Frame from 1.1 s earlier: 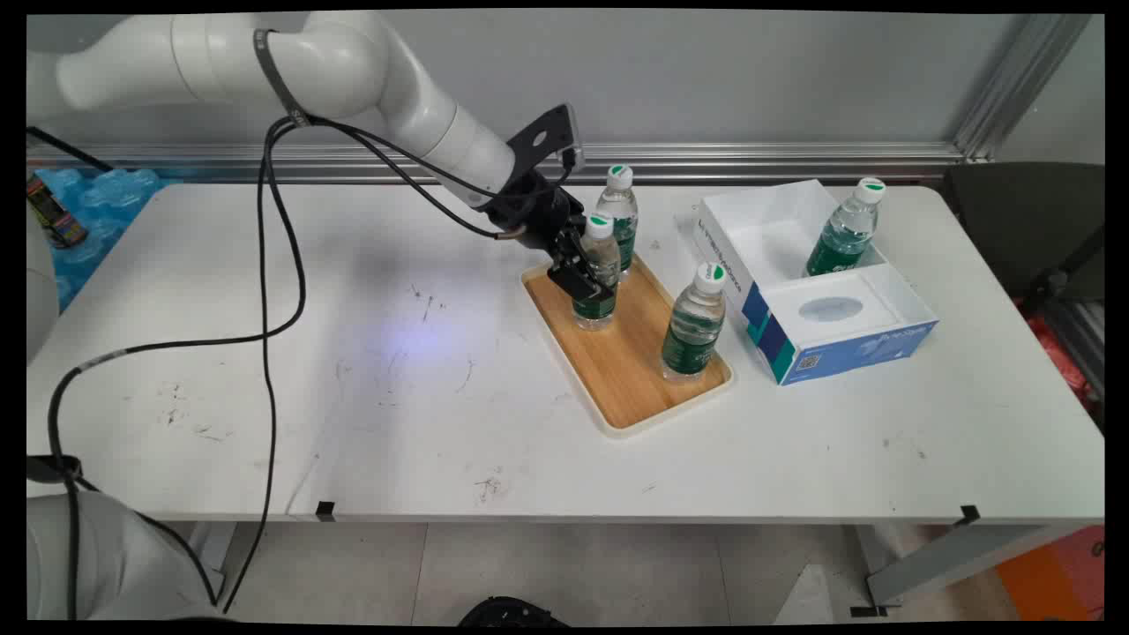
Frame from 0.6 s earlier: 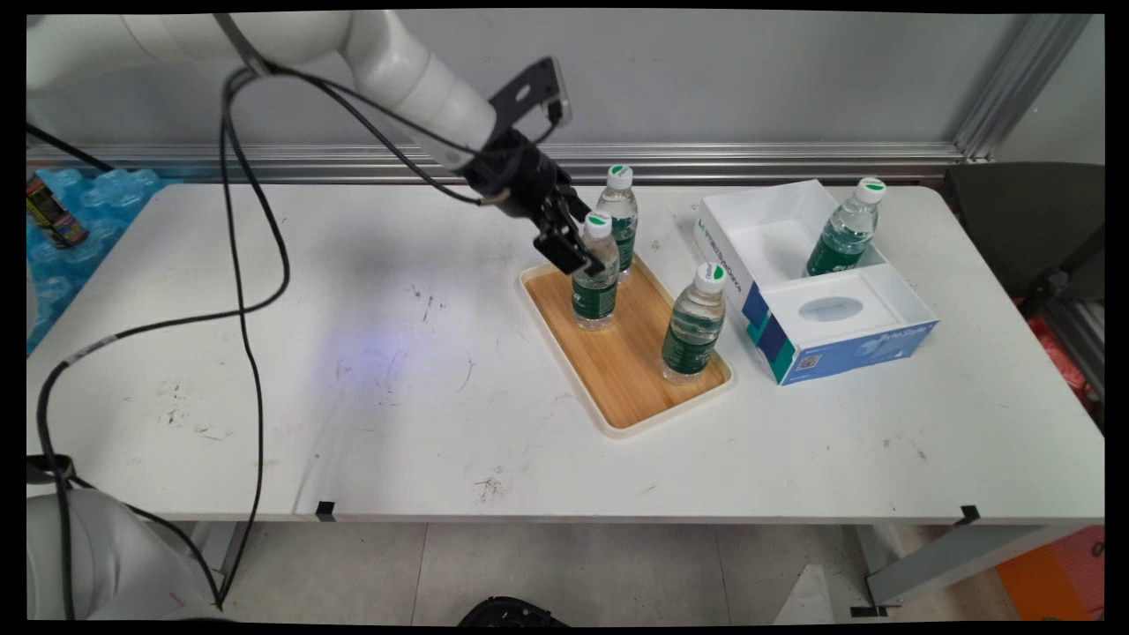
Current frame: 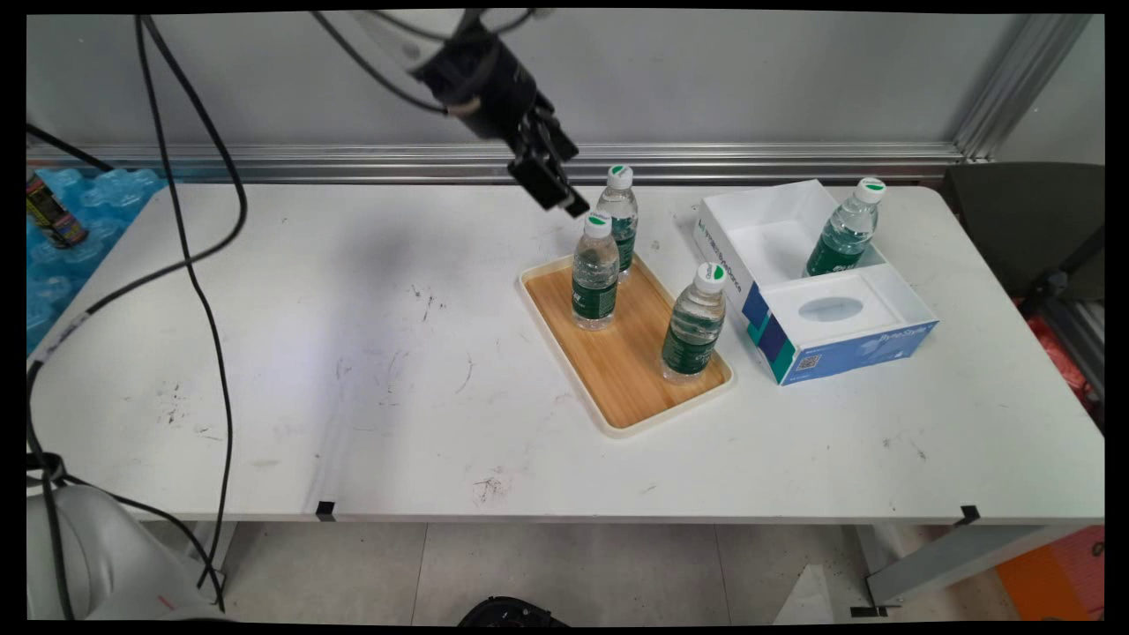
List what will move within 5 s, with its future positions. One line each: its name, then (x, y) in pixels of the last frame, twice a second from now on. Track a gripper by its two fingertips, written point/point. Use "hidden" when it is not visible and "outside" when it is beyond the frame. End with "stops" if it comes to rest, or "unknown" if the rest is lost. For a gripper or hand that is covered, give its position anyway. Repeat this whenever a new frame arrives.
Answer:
water bottle with green label: (845, 238) (845, 238) (845, 238) (845, 238) (845, 238) (845, 238) (846, 235) (849, 223) (853, 198) (846, 146) (830, 99)
black robot gripper: (579, 210)/(570, 153) (661, 183)/(648, 131) (743, 157)/(727, 109) (783, 199)/(769, 154) (819, 234)/(806, 191) (841, 249)/(828, 207) (857, 254)/(843, 214) (860, 242)/(849, 208) (867, 217)/(857, 187) (863, 167)/(852, 136) (849, 122)/(839, 90)

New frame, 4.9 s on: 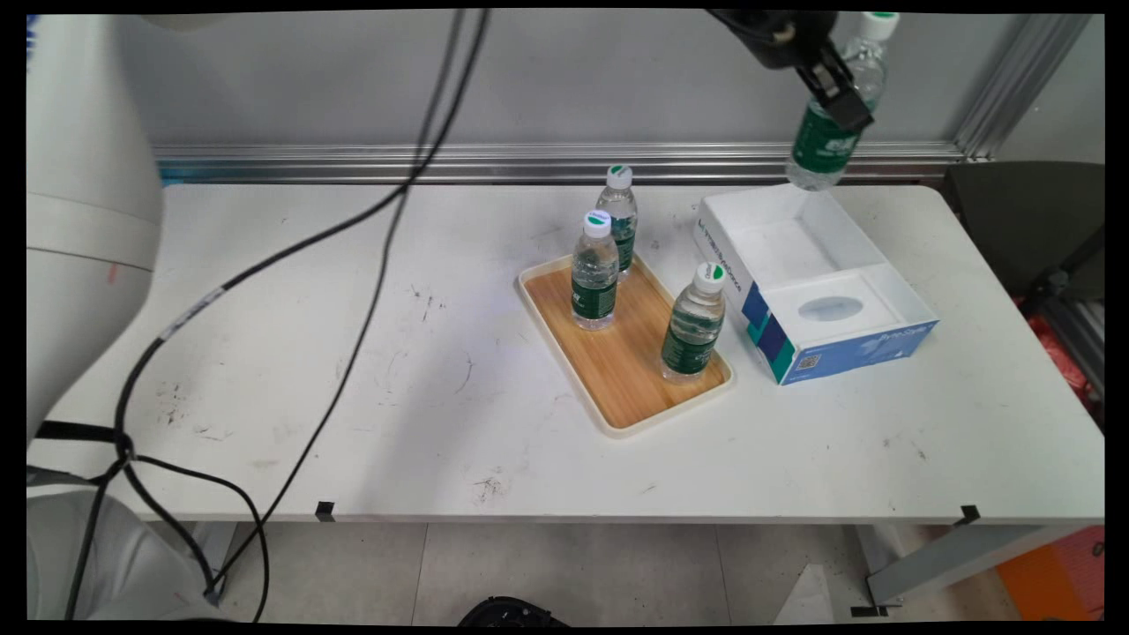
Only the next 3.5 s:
water bottle with green label: (840, 101) (765, 92) (649, 124) (624, 180) (612, 240) (606, 292) (618, 314) (624, 323)
black robot gripper: (859, 123)/(849, 92) (783, 114)/(776, 78) (660, 147)/(660, 107) (631, 203)/(634, 164) (617, 262)/(623, 225) (608, 314)/(617, 279) (622, 336)/(631, 301) (630, 344)/(639, 310)

